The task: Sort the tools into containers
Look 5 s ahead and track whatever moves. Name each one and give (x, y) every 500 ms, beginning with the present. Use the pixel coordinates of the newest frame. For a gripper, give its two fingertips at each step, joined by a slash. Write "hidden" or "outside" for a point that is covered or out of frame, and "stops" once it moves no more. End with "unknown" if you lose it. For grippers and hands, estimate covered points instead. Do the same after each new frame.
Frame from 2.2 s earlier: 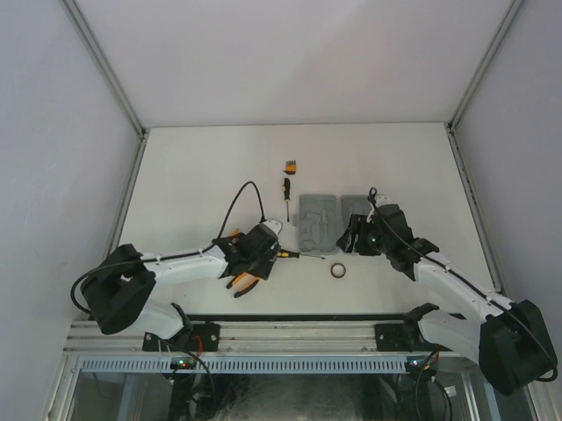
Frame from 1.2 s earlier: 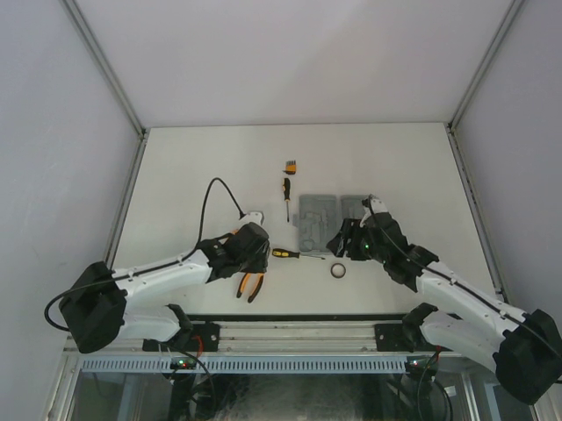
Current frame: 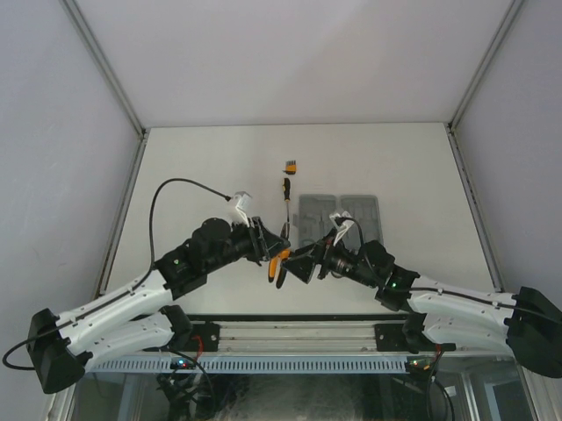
orange-handled pliers: (280, 257) (284, 259) (287, 260) (292, 258) (304, 255) (322, 250) (349, 240) (374, 232) (392, 252) (400, 261) (400, 261)
robot's left gripper: (281, 242)/(289, 243) (288, 242)/(294, 246) (291, 242)/(296, 246) (292, 241)/(297, 245) (281, 231)/(294, 241) (248, 221)/(273, 224) (222, 215)/(252, 215) (203, 209)/(234, 208) (201, 210)/(232, 208) (205, 211)/(235, 209) (208, 212)/(237, 210)
robot's right gripper: (281, 263)/(294, 252) (282, 271)/(290, 252) (278, 271)/(285, 251) (277, 267)/(281, 255) (284, 264)/(291, 255) (312, 252)/(323, 246) (350, 232)/(365, 233) (362, 226)/(378, 227) (371, 219)/(371, 219) (389, 227)/(406, 232) (390, 246)/(408, 250)

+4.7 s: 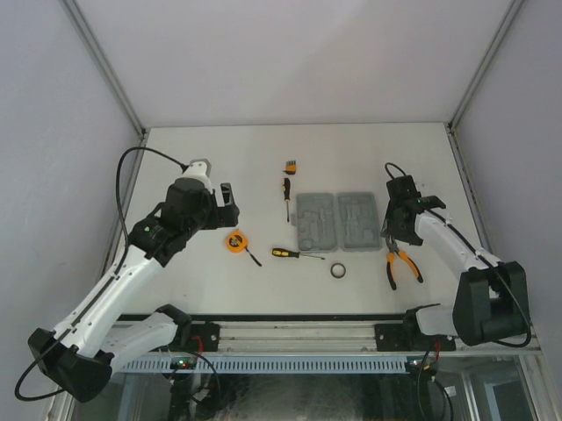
orange-handled pliers: (400, 261) (400, 261) (401, 260) (401, 259) (400, 259) (398, 256) (400, 236) (399, 232) (399, 232) (399, 232) (402, 227)
robot's left gripper: (207, 212)/(237, 210) (209, 212)/(238, 210) (209, 212)/(238, 210) (209, 212)/(237, 210) (208, 211)/(237, 209) (208, 211)/(237, 209) (217, 200)/(244, 196) (221, 182)/(247, 178) (224, 183)/(249, 179) (225, 183)/(250, 179) (221, 167)/(244, 161)
robot's right gripper: (392, 237)/(410, 242) (389, 250)/(405, 253) (393, 248)/(405, 250) (394, 242)/(404, 244) (389, 235)/(401, 237) (395, 236)/(400, 237) (400, 210)/(407, 211) (395, 213)/(412, 216) (393, 225)/(409, 227) (395, 225)/(407, 227) (398, 217)/(411, 219)

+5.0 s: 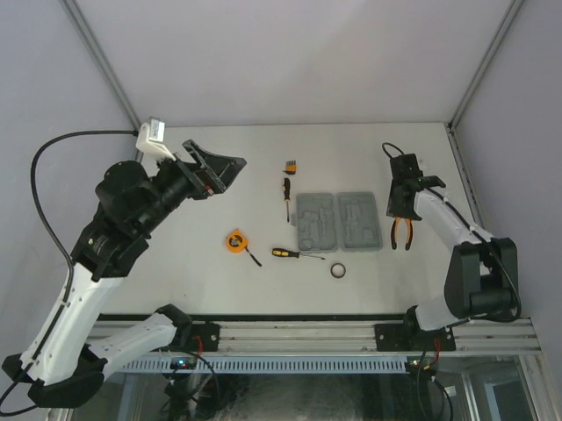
orange-handled pliers: (402, 226) (371, 225) (368, 225) (365, 225) (364, 226) (357, 228) (359, 229) (371, 226) stops
robot's left gripper: (222, 165)/(244, 160) (234, 145)/(246, 135) (195, 138)/(198, 126) (189, 141)/(193, 128) (180, 145)/(184, 133) (191, 145)/(201, 131) (207, 177)/(229, 167) (201, 196)/(227, 187) (191, 200)/(219, 194) (185, 200)/(213, 193) (182, 200)/(210, 192)
robot's right gripper: (397, 216)/(410, 218) (365, 213)/(378, 214) (360, 215)/(373, 216) (359, 215)/(372, 216) (358, 216)/(371, 216) (349, 218)/(362, 219) (353, 219)/(366, 220) (366, 216)/(379, 217) (364, 212)/(376, 213) (362, 214)/(374, 215) (363, 217)/(374, 217)

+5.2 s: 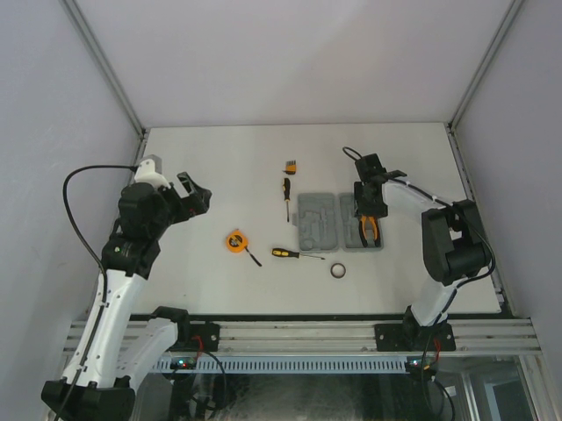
robot's right gripper: (362, 217)/(375, 217) (363, 215)/(376, 215) (366, 221)/(372, 220) (373, 226)/(376, 226) (375, 228)/(377, 228) (377, 232)/(377, 232) (377, 233)/(377, 233) (373, 230)/(381, 230) (364, 217)/(374, 217) stops

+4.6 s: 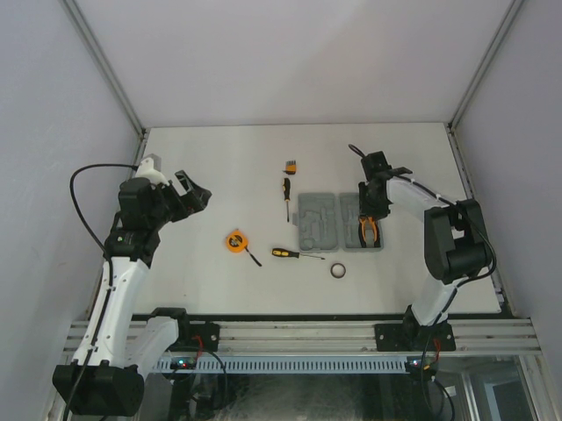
robot's left gripper: (185, 202)/(208, 192) (184, 202)/(208, 192) (180, 202)/(204, 191) (186, 199)/(210, 192) (227, 207)/(253, 212) (247, 220)/(273, 227) (260, 224)/(283, 232) (238, 205)/(263, 205) (187, 204)/(210, 195) (186, 212)/(208, 203) (187, 211)/(208, 202)
robot's right gripper: (365, 219)/(372, 219) (365, 219)/(372, 219) (364, 222)/(374, 221) (352, 201)/(366, 198) (352, 223)/(367, 220) (357, 228)/(371, 227) (349, 242)/(361, 241) (318, 254)/(329, 249) (278, 243)/(287, 233) (277, 253)/(285, 242) (278, 257)/(284, 248)

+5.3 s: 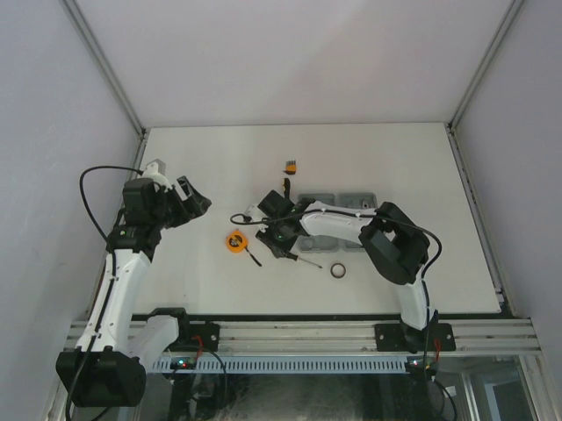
yellow and black screwdriver: (295, 257) (298, 255) (310, 244) (315, 238) (320, 233) (320, 234) (320, 231) (320, 231) (321, 233) (338, 239) (357, 246)
robot's left gripper: (188, 211)/(209, 202) (193, 208)/(213, 200) (247, 213)/(267, 218) (296, 232)/(312, 243) (314, 248)/(320, 252) (318, 252)/(318, 252) (318, 250)/(318, 250) (318, 251)/(318, 251) (316, 249)/(321, 252) (294, 236)/(305, 241) (238, 213)/(251, 213)
robot's right gripper: (277, 255)/(280, 250) (281, 244)/(285, 240) (308, 227)/(312, 227) (310, 219)/(313, 220) (322, 213)/(324, 214) (323, 215)/(326, 216) (323, 220)/(329, 222) (322, 218)/(326, 219) (324, 220)/(324, 220) (343, 228)/(344, 228) (362, 234)/(363, 235)

